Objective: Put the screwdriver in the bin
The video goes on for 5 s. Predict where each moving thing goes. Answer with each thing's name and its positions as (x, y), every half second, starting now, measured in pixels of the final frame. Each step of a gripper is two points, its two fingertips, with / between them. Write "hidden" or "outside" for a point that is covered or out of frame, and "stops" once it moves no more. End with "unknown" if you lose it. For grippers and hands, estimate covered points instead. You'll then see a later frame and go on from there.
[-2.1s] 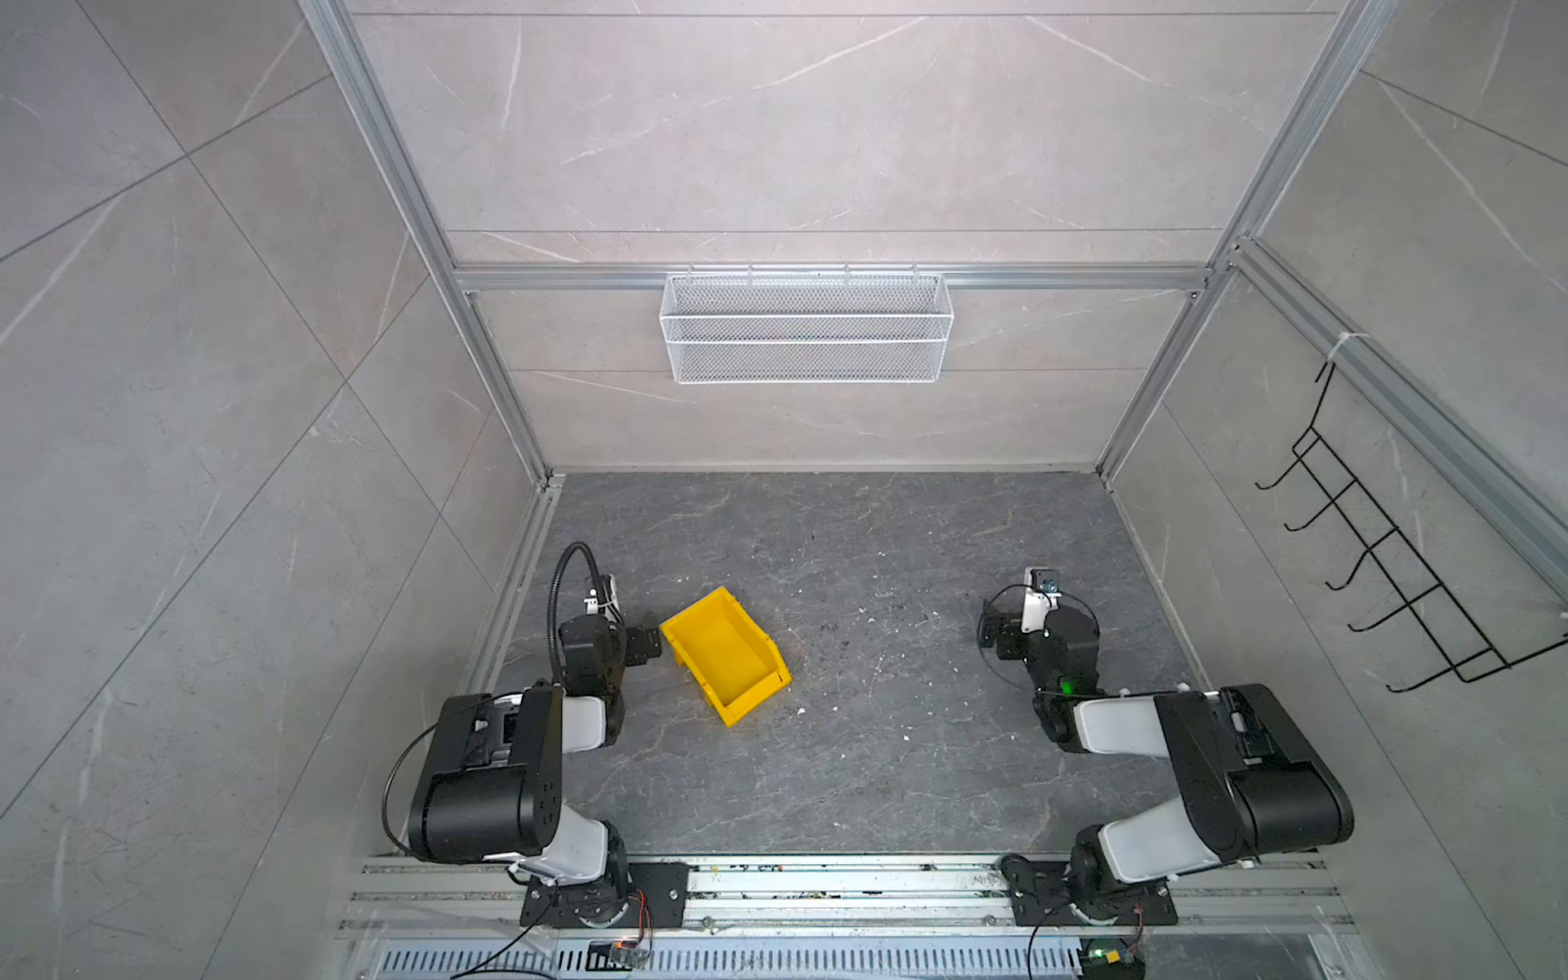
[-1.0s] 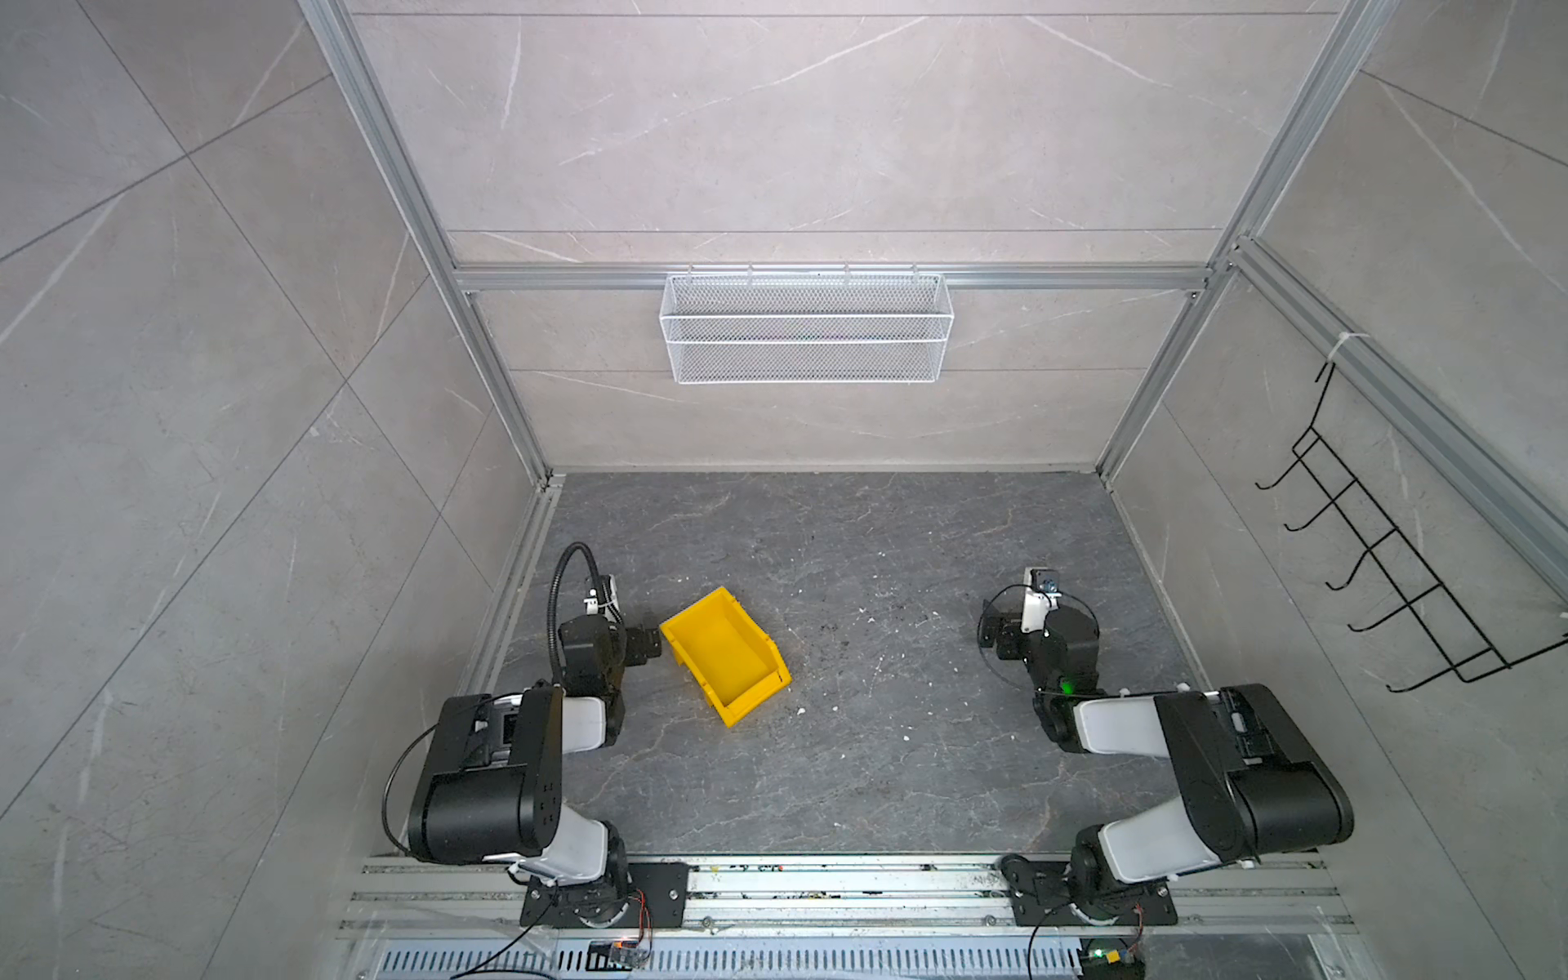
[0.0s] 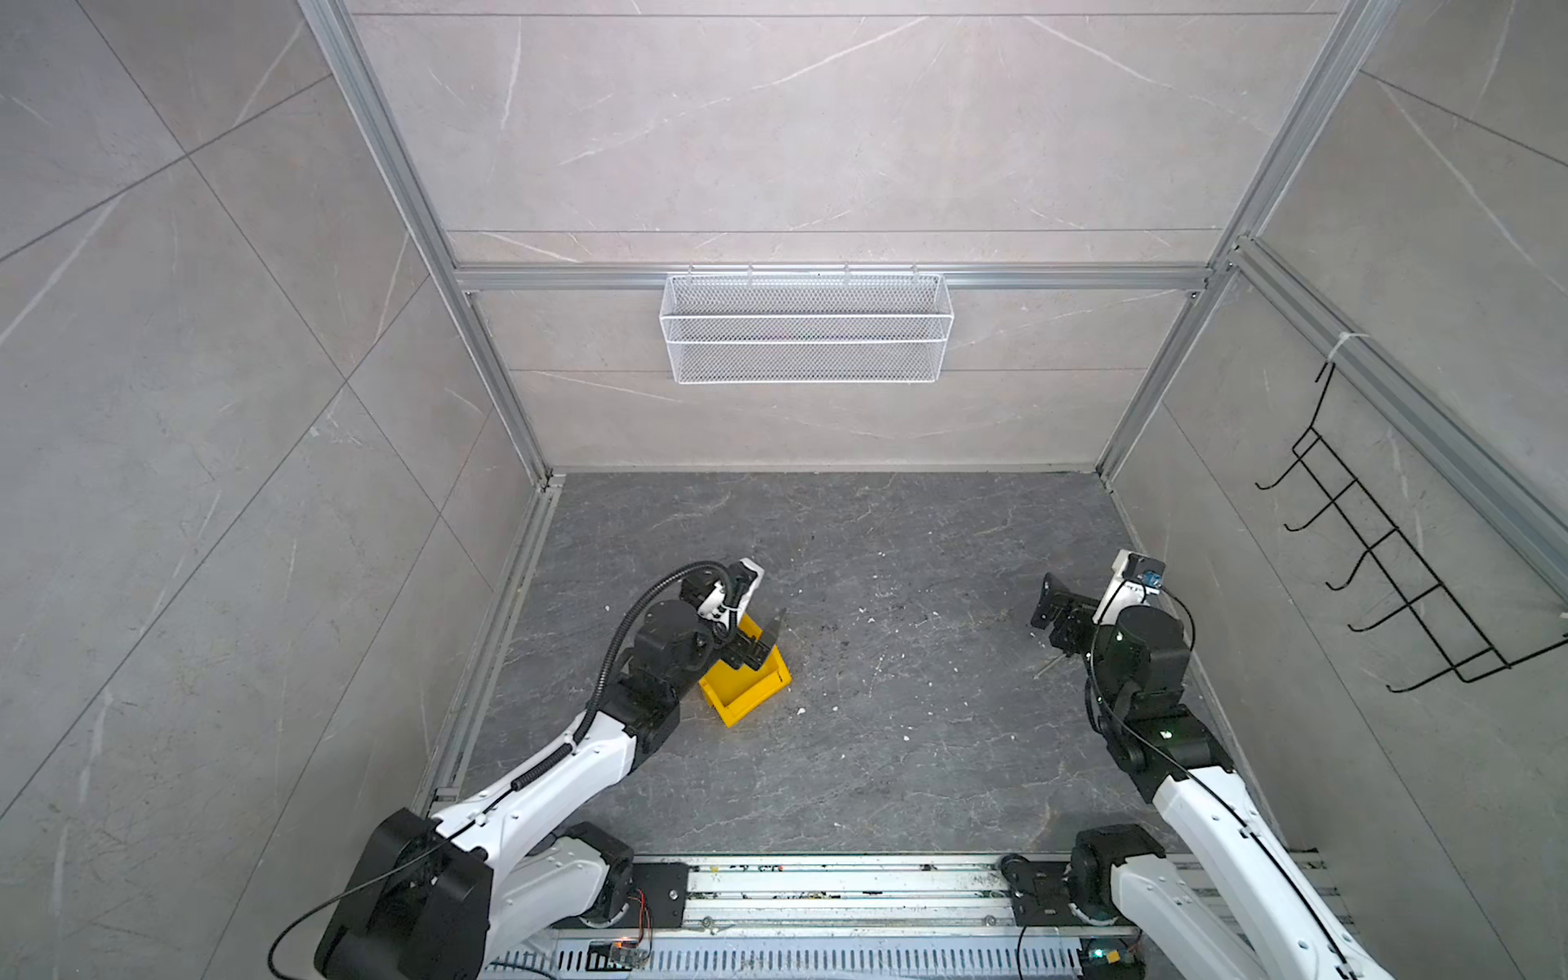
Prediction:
black-handled screwdriver: hidden hidden hidden hidden hidden hidden hidden (1043, 616) (994, 588) (919, 581) (862, 587)
robot's left gripper: (730, 573)/(783, 613) (858, 624)/(890, 684) (877, 641)/(906, 704) (878, 642)/(906, 705) (876, 639)/(905, 702) (869, 637)/(900, 699) (866, 635)/(897, 697) (857, 633)/(893, 692) (819, 610)/(863, 653) (800, 589)/(837, 616) (829, 581)/(847, 596)
robot's right gripper: (1048, 577)/(1114, 596) (1039, 620)/(1098, 655) (1034, 636)/(1082, 674) (1044, 645)/(1074, 673) (1055, 660)/(1063, 667) (1060, 662)/(1062, 663) (1067, 658)/(1069, 659) (1049, 634)/(1050, 635) (991, 602)/(992, 602) (919, 602)/(920, 602) (862, 615)/(863, 614)

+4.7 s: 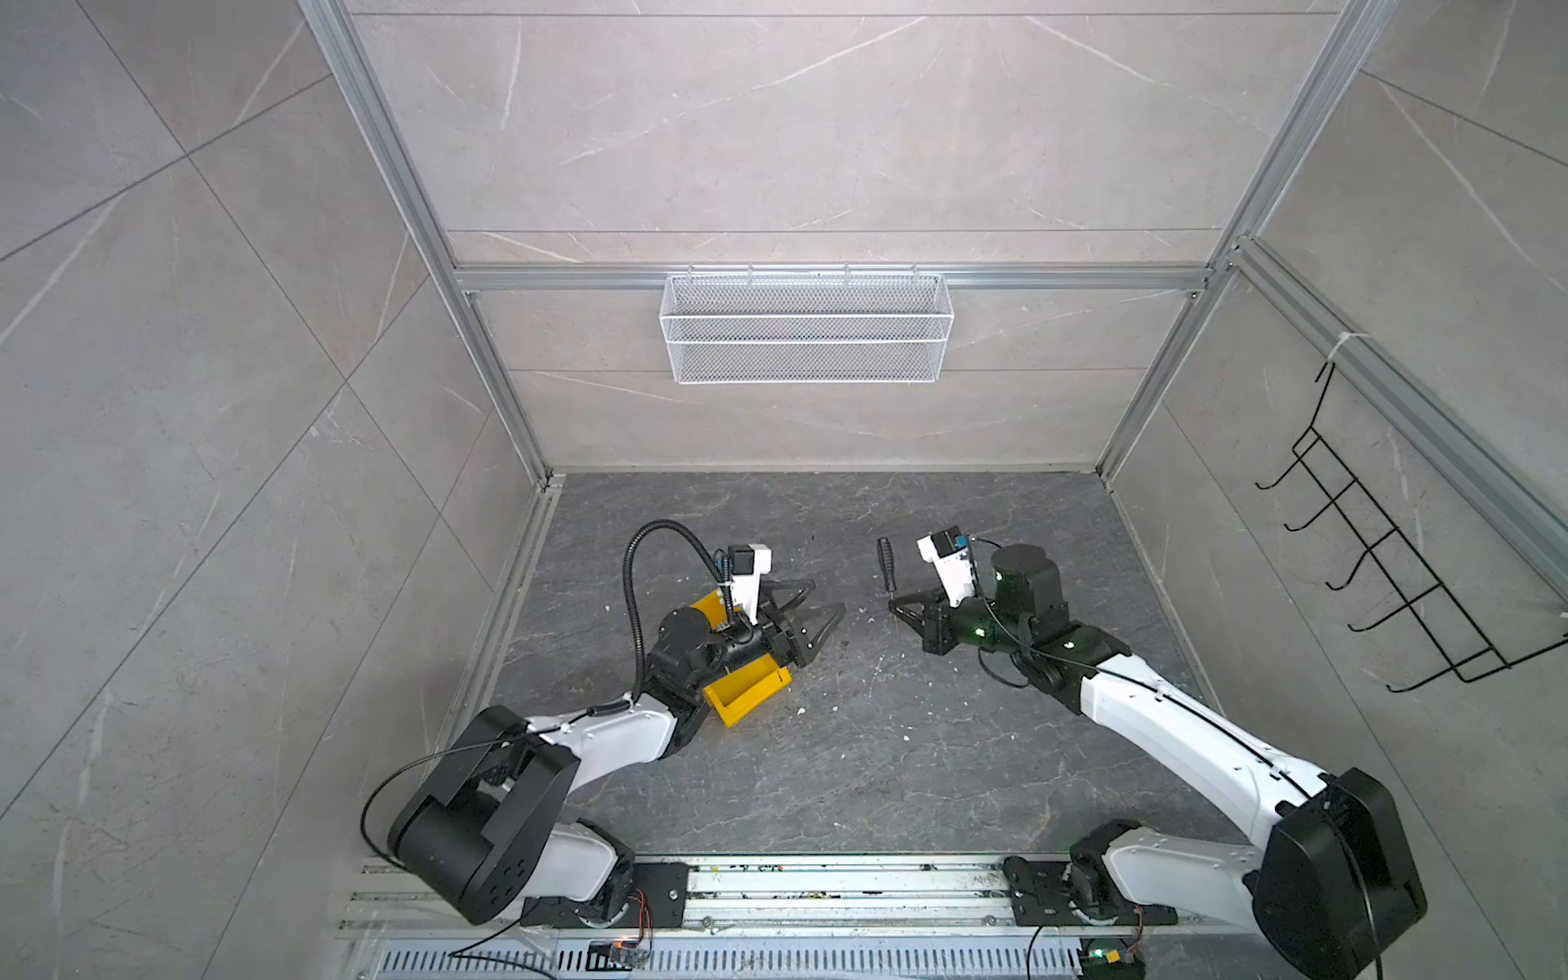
black-handled screwdriver: (889, 581) (843, 590) (841, 595) (838, 595) (778, 605) (733, 622) (719, 644) (720, 657) (719, 647) (718, 639) (715, 652)
robot's left gripper: (814, 584)/(843, 607) (831, 579)/(845, 591) (836, 584)/(840, 588) (832, 581)/(836, 584) (787, 577)/(793, 576) (709, 616)/(717, 611) (695, 633)/(702, 627) (699, 642)/(706, 636) (699, 633)/(706, 628) (695, 620)/(701, 615) (695, 634)/(705, 626)
robot's right gripper: (891, 605)/(892, 604) (851, 621)/(851, 620) (845, 628)/(846, 627) (841, 635)/(852, 621) (841, 650)/(870, 601) (800, 683)/(827, 618) (787, 694)/(813, 626) (790, 690)/(818, 622) (795, 691)/(824, 624) stops

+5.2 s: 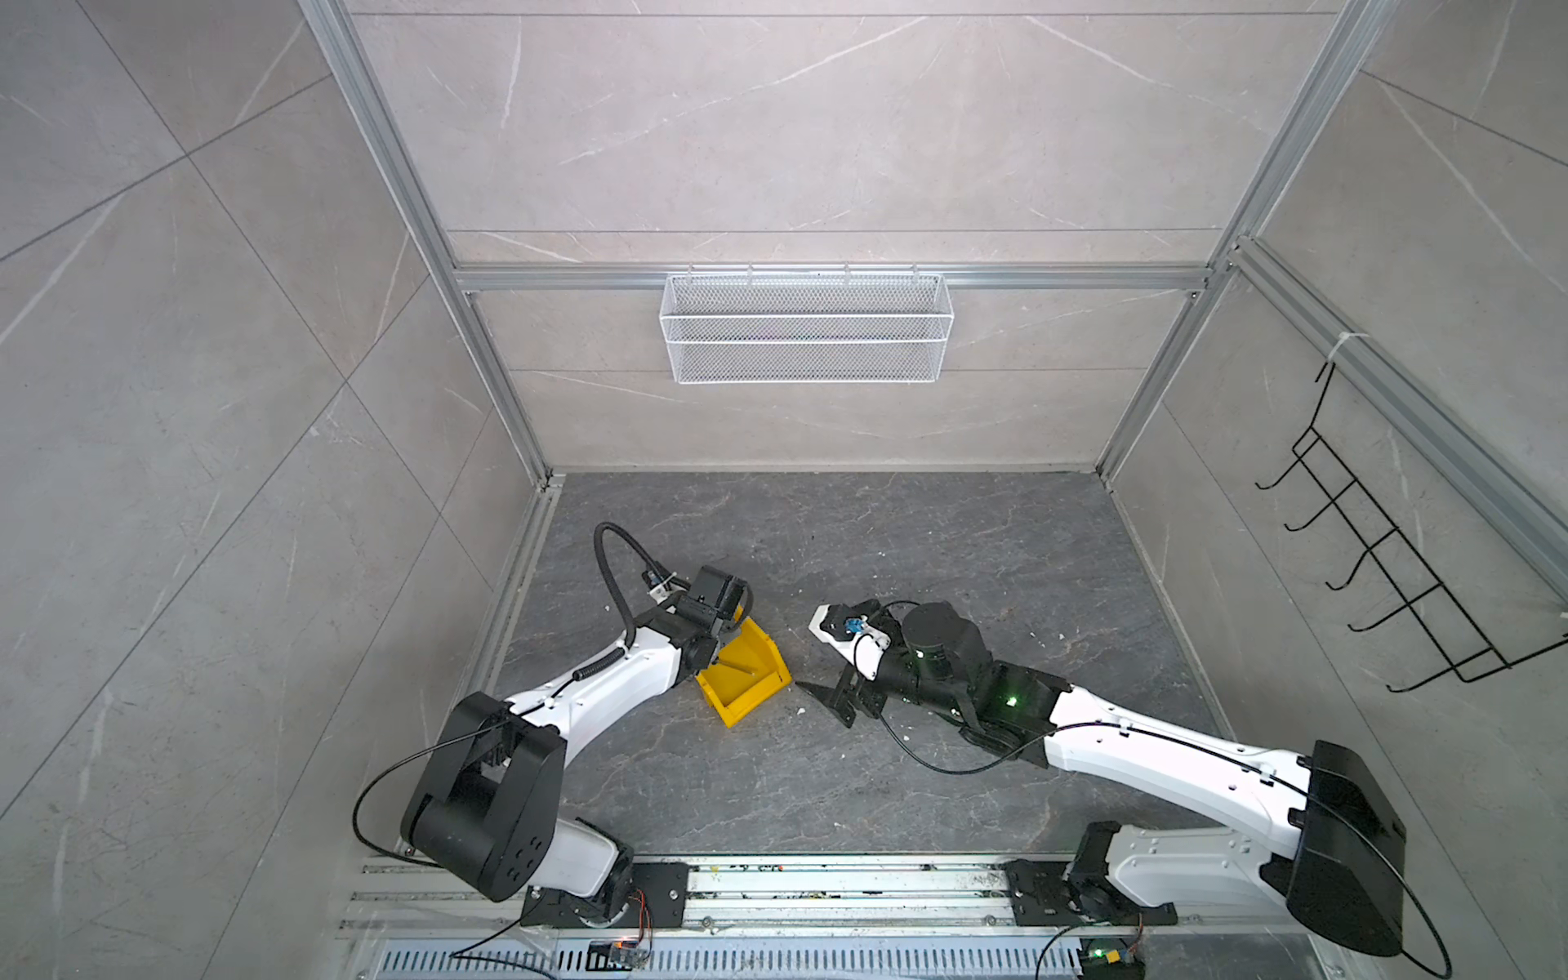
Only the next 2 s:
robot's left gripper: (686, 639)/(711, 620) (653, 617)/(706, 582) (595, 592)/(659, 577) (570, 638)/(633, 624) (588, 626)/(647, 618)
robot's right gripper: (799, 683)/(830, 618) (805, 688)/(835, 620) (889, 619)/(942, 581) (999, 600)/(1067, 602) (996, 606)/(1059, 610)

